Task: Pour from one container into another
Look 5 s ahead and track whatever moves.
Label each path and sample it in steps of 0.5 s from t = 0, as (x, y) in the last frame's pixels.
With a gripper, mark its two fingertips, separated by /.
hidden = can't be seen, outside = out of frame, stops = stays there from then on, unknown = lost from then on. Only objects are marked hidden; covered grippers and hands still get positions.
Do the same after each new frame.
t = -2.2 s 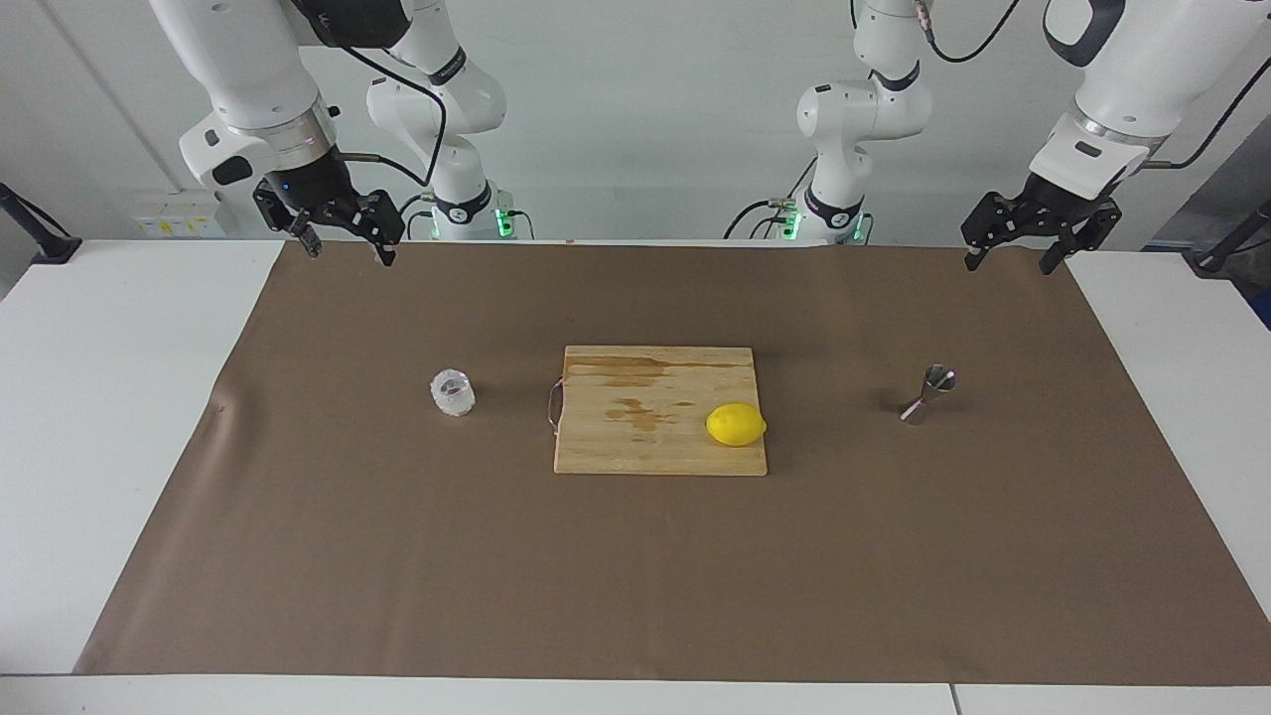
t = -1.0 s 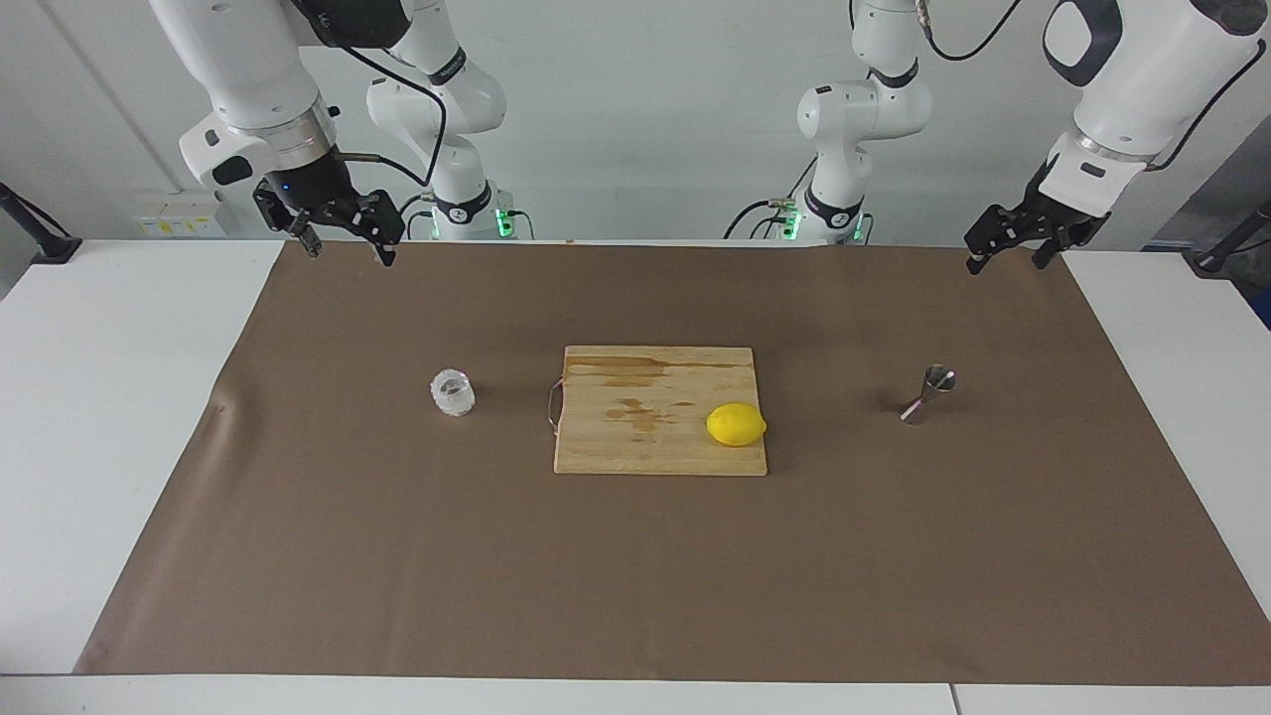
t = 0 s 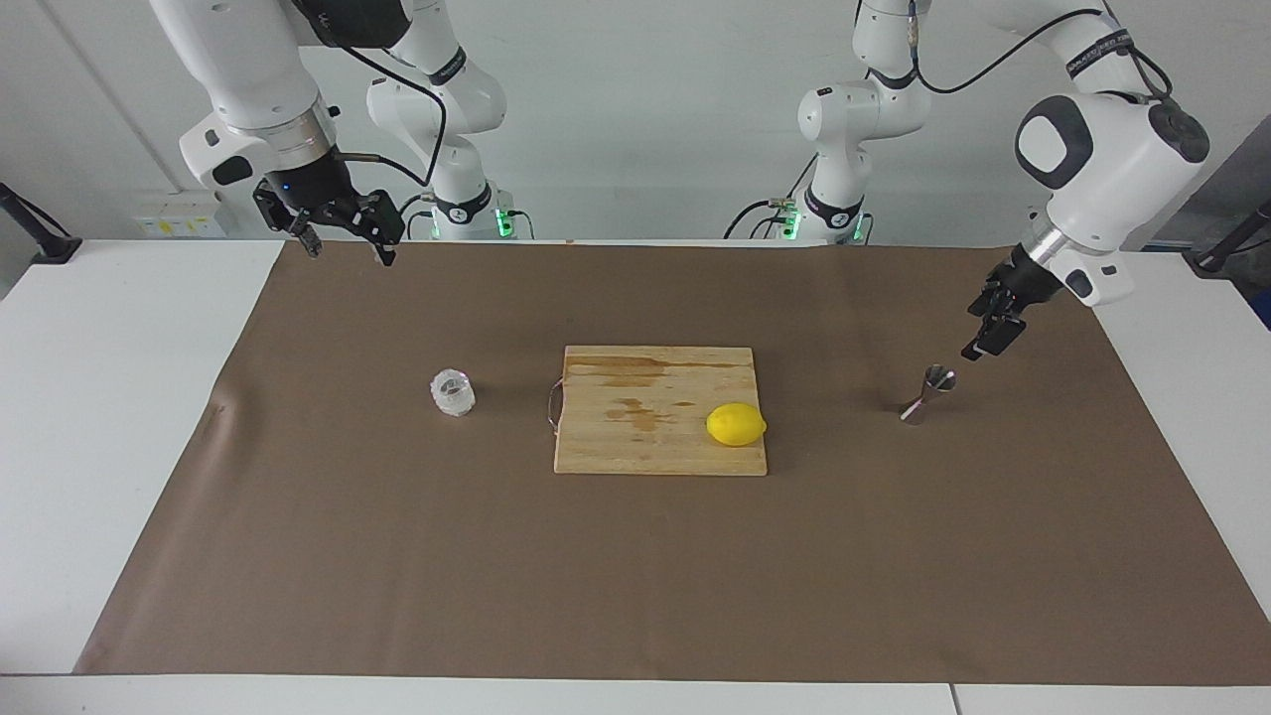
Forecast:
robot's left gripper: (972, 355)/(977, 315) (989, 393)/(976, 350) (966, 406)/(954, 362) (958, 408)/(946, 364) (945, 409)/(934, 366) (941, 410)/(931, 366) (940, 410)/(930, 366) (938, 408)/(929, 370) (935, 405)/(928, 375) (931, 400)/(927, 382) (924, 401)/(920, 384)

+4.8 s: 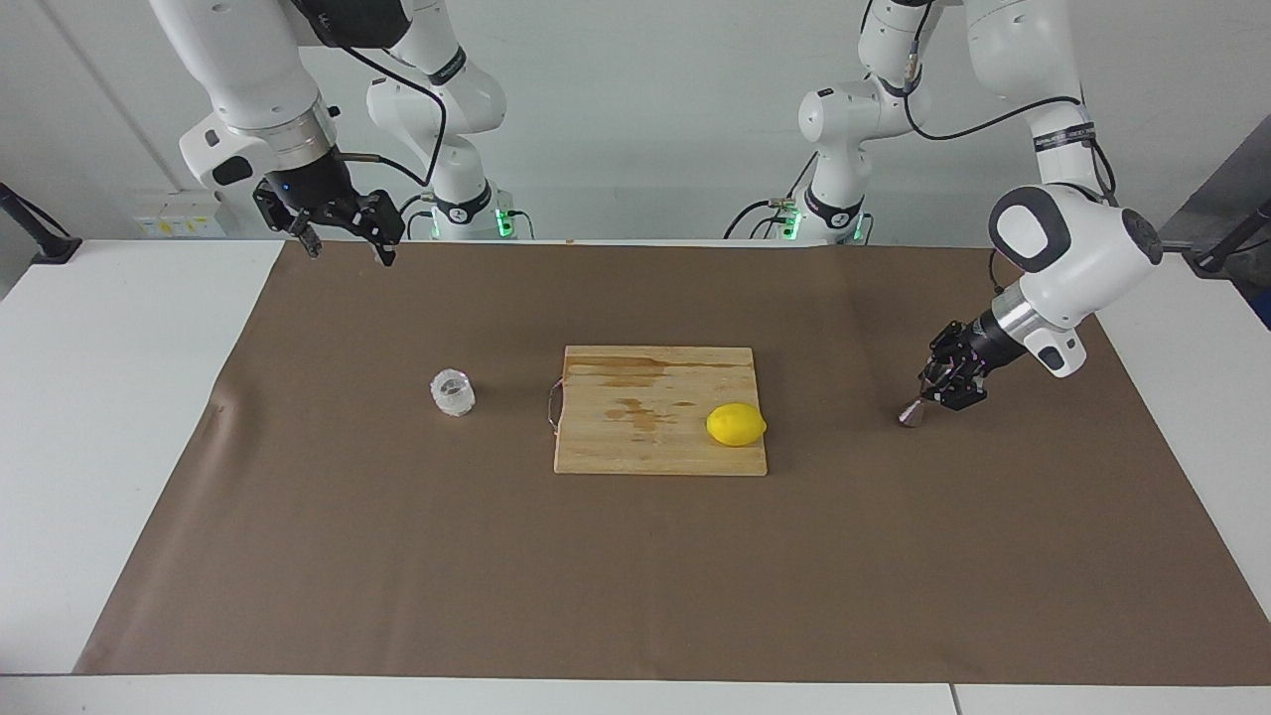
metal jigger: (924, 395) (900, 386) (849, 377) (774, 372) (691, 372) (637, 377) (621, 371) stops
robot's left gripper: (928, 401)/(924, 383) (909, 395)/(907, 376) (852, 385)/(850, 364) (773, 385)/(768, 364) (679, 376)/(675, 357) (632, 387)/(630, 370) (618, 381)/(616, 365) (615, 380)/(613, 363) (612, 378)/(611, 362) (614, 380)/(612, 364) (617, 390)/(612, 350)

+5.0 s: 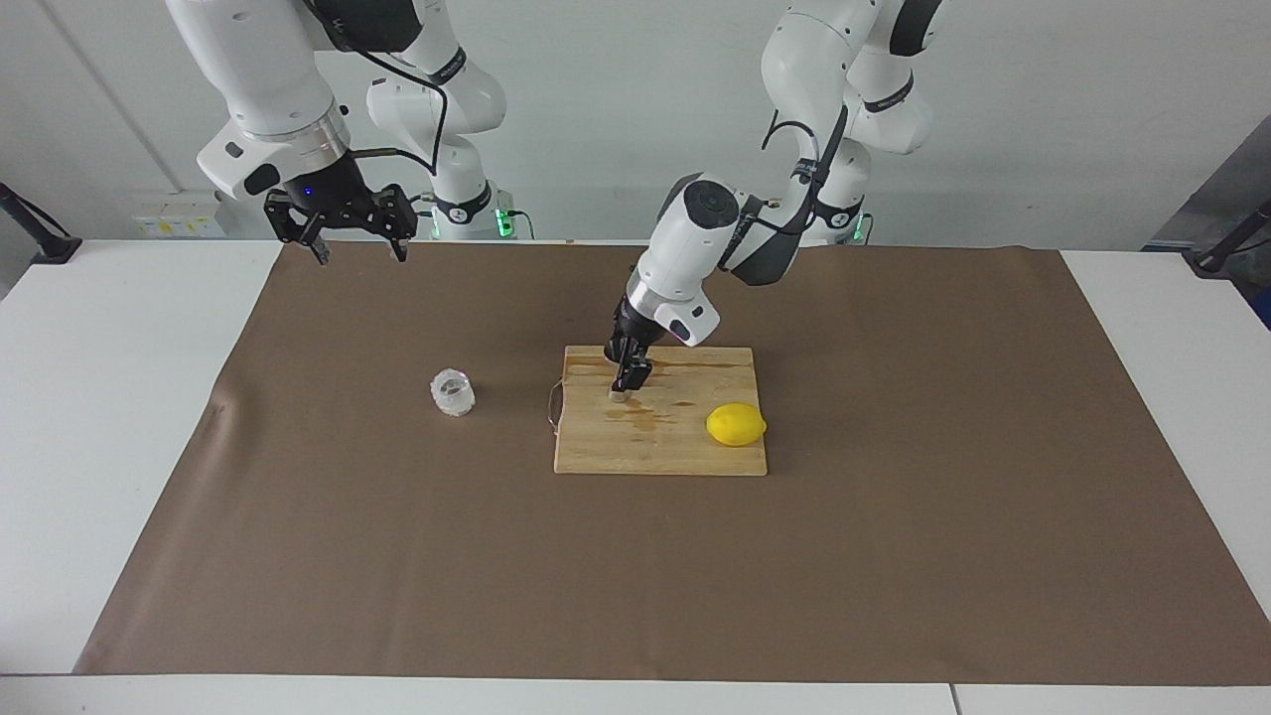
small clear glass: (453, 391) (453, 391) (453, 391) (453, 391) (453, 391) (453, 391) (453, 391) (453, 391) (454, 392) (469, 393) (500, 390)
robot's left gripper: (617, 389)/(612, 351) (628, 390)/(626, 347) (681, 375)/(689, 332) (751, 382)/(772, 342) (849, 338)/(886, 309) (920, 324)/(968, 308) (946, 312)/(1010, 310) (966, 294)/(1033, 294) (960, 296)/(1027, 296) (960, 286)/(1027, 287) (956, 278)/(1023, 280)
robot's right gripper: (329, 258)/(401, 256) (337, 284)/(406, 263) (371, 323)/(422, 284) (389, 362)/(425, 317) (407, 399)/(435, 354) (416, 411)/(443, 368) (439, 417)/(464, 375) (440, 417)/(464, 376) (447, 411)/(460, 390) (459, 414)/(471, 392) (498, 410)/(509, 387)

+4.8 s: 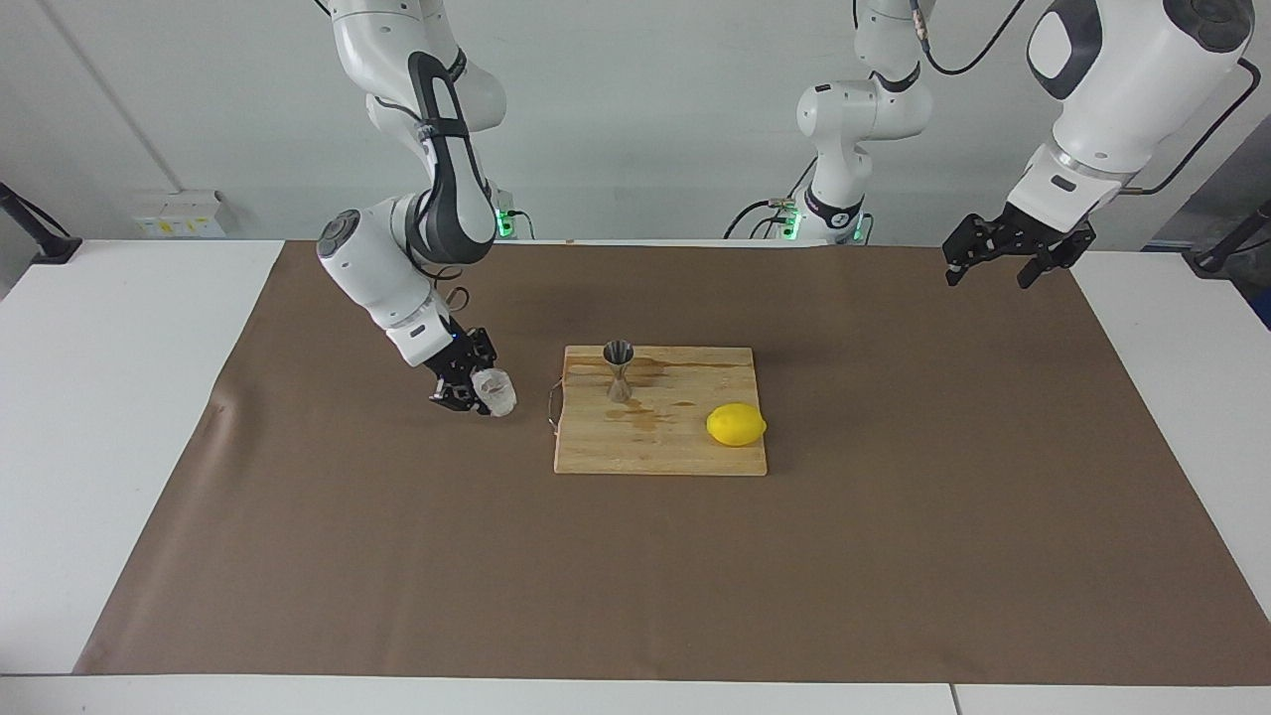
small clear glass: (495, 391) (514, 387) (536, 374) (561, 356) (579, 346) (581, 346) (580, 346) (580, 349) stops
robot's right gripper: (488, 412)/(499, 390) (508, 408)/(519, 386) (524, 396)/(534, 373) (548, 377)/(556, 355) (563, 365)/(570, 344) (567, 365)/(573, 344) (563, 365)/(567, 344) (567, 368)/(570, 348) (569, 369)/(569, 349) stops

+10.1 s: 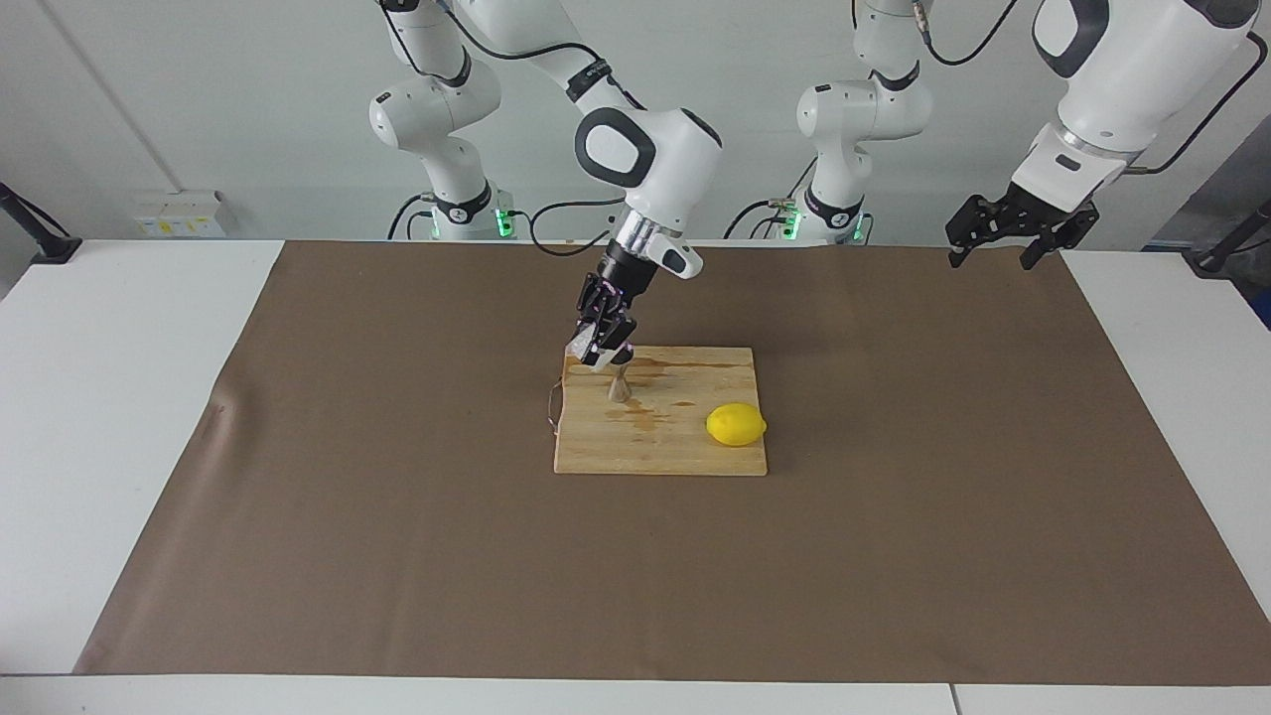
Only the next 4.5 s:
small clear glass: (598, 346) (594, 348) (586, 353) (572, 356) (536, 368) (475, 385) (447, 392) (441, 398) stops
robot's right gripper: (588, 363)/(579, 347) (584, 365)/(576, 348) (575, 370)/(571, 352) (562, 372)/(563, 352) (528, 386)/(532, 363) (461, 407)/(465, 383) (439, 414)/(443, 390) (436, 419)/(439, 394) (427, 426)/(435, 380) (389, 396)/(415, 350)

